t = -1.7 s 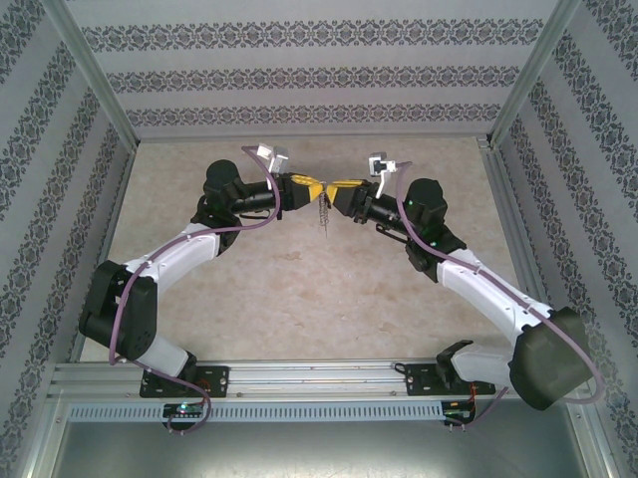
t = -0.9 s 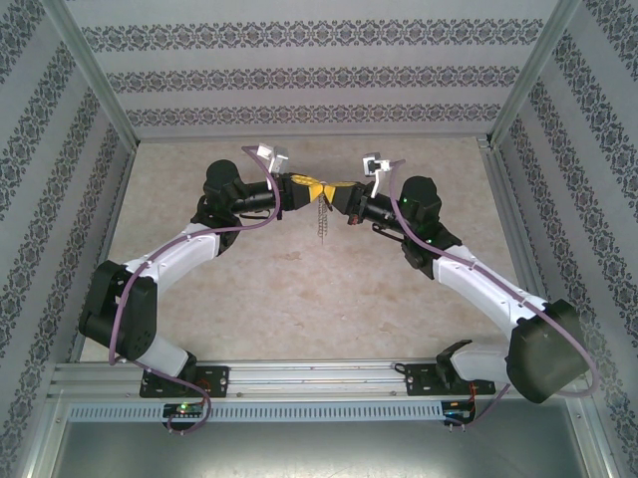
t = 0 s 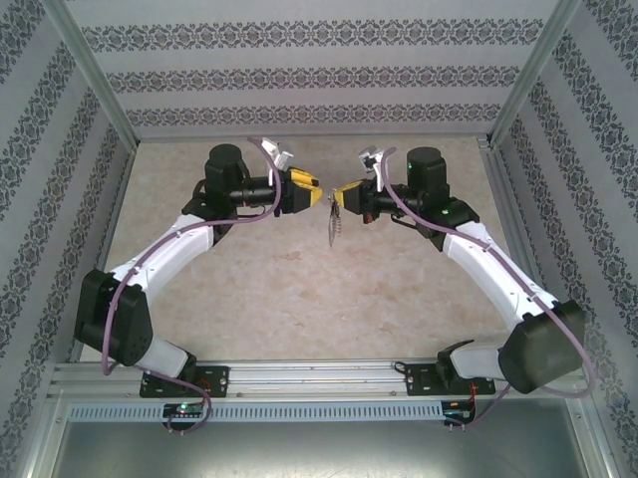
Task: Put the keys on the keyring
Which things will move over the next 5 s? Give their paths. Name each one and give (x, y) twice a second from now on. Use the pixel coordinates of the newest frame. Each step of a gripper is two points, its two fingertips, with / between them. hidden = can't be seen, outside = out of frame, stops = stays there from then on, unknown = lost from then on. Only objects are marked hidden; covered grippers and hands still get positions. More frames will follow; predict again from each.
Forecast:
metal plate with keyrings: (334, 221) (327, 224) (326, 225) (327, 227) (328, 228) (334, 224) (333, 221) (323, 221) (324, 219) (325, 220) (319, 223)
robot's left gripper: (318, 183)/(321, 192) (321, 192)/(324, 200) (324, 197)/(326, 203) (328, 201)/(329, 204) (329, 200)/(330, 202) (332, 197)/(332, 197) (331, 192)/(331, 192) stops
robot's right gripper: (336, 195)/(336, 195) (333, 203)/(333, 203) (333, 201)/(333, 201) (333, 202)/(333, 202) (331, 203)/(331, 203) (340, 201)/(345, 196) (343, 225)/(354, 220) (332, 219)/(344, 213) (326, 214)/(338, 207) (333, 210)/(333, 209) (329, 213)/(329, 213)

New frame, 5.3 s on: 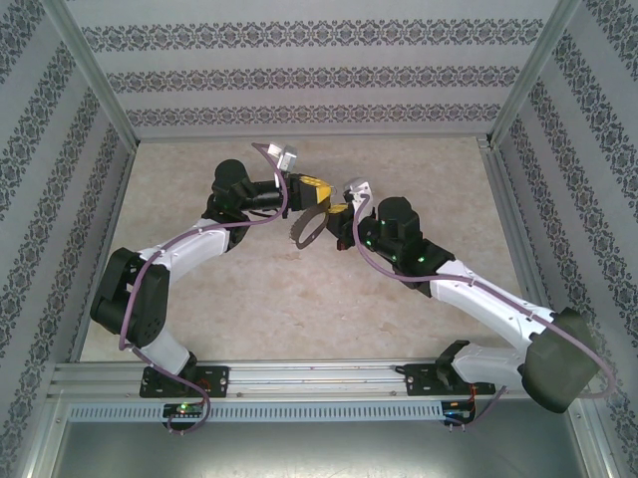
metal plate with keyrings: (310, 224) (320, 219) (324, 220) (325, 220) (327, 219) (330, 220) (332, 214) (330, 213) (328, 217) (332, 215) (334, 213)
black-headed key: (332, 203) (335, 200) (338, 198) (339, 196) stops
robot's right gripper: (324, 212)/(324, 212) (332, 208)/(332, 208) (334, 209)/(334, 208) (343, 202)/(343, 202) (339, 202)/(340, 202) (338, 203)/(339, 203) (341, 197)/(342, 196) (338, 195)/(338, 195) (339, 200)/(340, 200) (334, 204)/(334, 204) (342, 199)/(342, 198)

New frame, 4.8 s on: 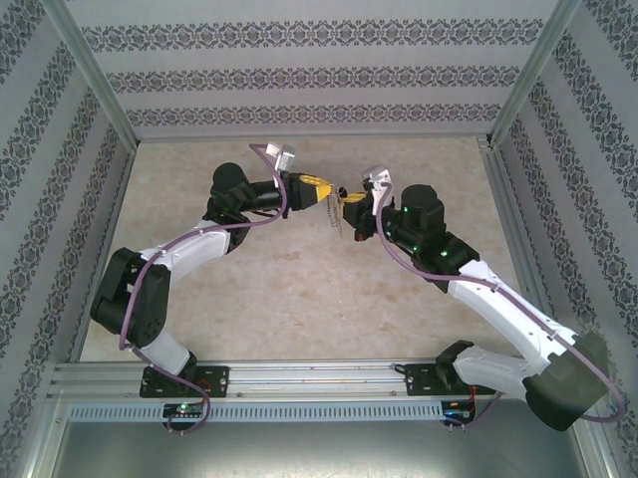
metal plate with keyrings: (335, 213) (332, 213) (330, 214) (327, 214) (330, 218) (333, 215) (327, 213) (319, 211) (299, 209) (291, 217) (291, 234)
black-headed key: (342, 192) (342, 191) (341, 189) (341, 187) (341, 186) (342, 183) (335, 188) (326, 191) (306, 189) (292, 207) (292, 235)
robot's left gripper: (330, 188)/(330, 188) (330, 187)/(330, 188) (330, 187)/(330, 188) (330, 187)/(330, 188) (330, 187)/(330, 188) (330, 186)/(330, 189) (313, 186)/(315, 191) (285, 178)/(291, 184) (282, 181)/(289, 187) stops
robot's right gripper: (341, 201)/(341, 201) (342, 196)/(342, 196) (340, 201)/(340, 201) (340, 195)/(340, 195) (340, 194)/(341, 194) (341, 191)/(341, 191) (343, 190)/(343, 190) (324, 196)/(324, 196) (301, 192)/(302, 191) (293, 216)/(293, 216) (293, 237)/(293, 237)

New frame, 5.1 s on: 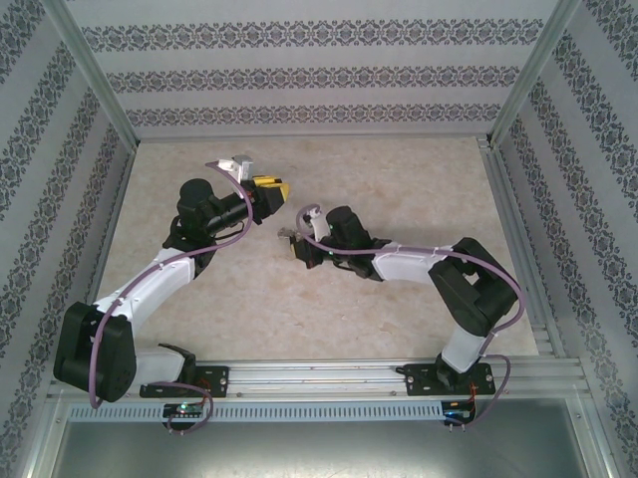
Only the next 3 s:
metal plate with keyrings: (291, 238) (288, 255) stops
black-headed key: (292, 241) (289, 279) (290, 288) stops
robot's left gripper: (281, 181)/(288, 186) (282, 183)/(289, 188) (282, 183)/(289, 189) (253, 193)/(280, 205) (196, 206)/(232, 210) (188, 212)/(224, 215) (197, 230)/(230, 233)
robot's right gripper: (293, 247)/(293, 247) (286, 281)/(288, 280) (290, 297)/(306, 284) (376, 220)/(410, 221) (449, 212)/(483, 229) (436, 215)/(471, 225) (423, 214)/(457, 219)

